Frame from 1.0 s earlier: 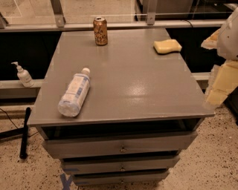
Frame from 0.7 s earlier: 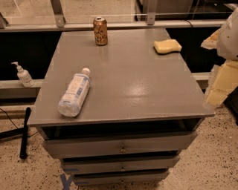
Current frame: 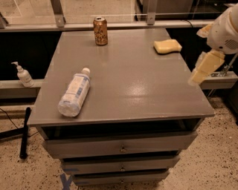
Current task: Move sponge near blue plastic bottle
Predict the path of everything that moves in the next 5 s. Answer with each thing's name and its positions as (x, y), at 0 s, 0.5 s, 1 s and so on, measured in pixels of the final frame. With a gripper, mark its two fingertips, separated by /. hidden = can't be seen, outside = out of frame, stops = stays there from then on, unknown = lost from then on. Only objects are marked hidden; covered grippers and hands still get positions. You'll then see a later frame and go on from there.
yellow sponge: (167, 46) (167, 46) (167, 46) (167, 46) (167, 46) (167, 46) (165, 46) (162, 45) (157, 47) (150, 62) (142, 72)
robot gripper with yellow fingers: (192, 83)/(198, 33) (184, 62)/(202, 21) (178, 49)/(205, 18) (174, 47)/(202, 25) (169, 48)/(196, 32) (164, 51)/(186, 38) (162, 50)/(177, 39) (162, 47)/(169, 40) (159, 46)/(163, 40) (154, 55)/(155, 49) (147, 62)/(146, 56)

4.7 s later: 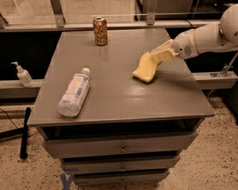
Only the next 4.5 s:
yellow sponge: (148, 67) (140, 74) (132, 81) (123, 85) (113, 85) (109, 84) (105, 84) stops
robot gripper with yellow fingers: (152, 58)/(152, 52) (144, 64)/(144, 59) (136, 70)/(136, 65) (128, 74)/(127, 69) (119, 73)/(118, 68) (114, 73)/(114, 68) (112, 73)/(111, 68) (107, 79)/(117, 62) (114, 79)/(129, 55) (136, 74)/(152, 42)

